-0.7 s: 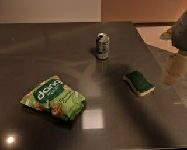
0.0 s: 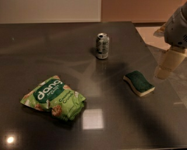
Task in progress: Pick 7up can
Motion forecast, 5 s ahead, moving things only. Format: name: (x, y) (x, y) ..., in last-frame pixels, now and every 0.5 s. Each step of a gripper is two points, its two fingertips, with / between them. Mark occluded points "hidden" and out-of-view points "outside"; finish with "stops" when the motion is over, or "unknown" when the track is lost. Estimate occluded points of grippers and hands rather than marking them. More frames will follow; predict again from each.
robot gripper: (160, 77)/(155, 34) (147, 72)/(146, 33) (134, 66)/(136, 32) (123, 61)/(128, 31) (115, 57)/(122, 30) (110, 54)/(117, 30) (107, 53)/(114, 30) (104, 52)/(112, 29) (101, 51)/(108, 30) (98, 49)/(103, 34) (98, 47)/(101, 38)

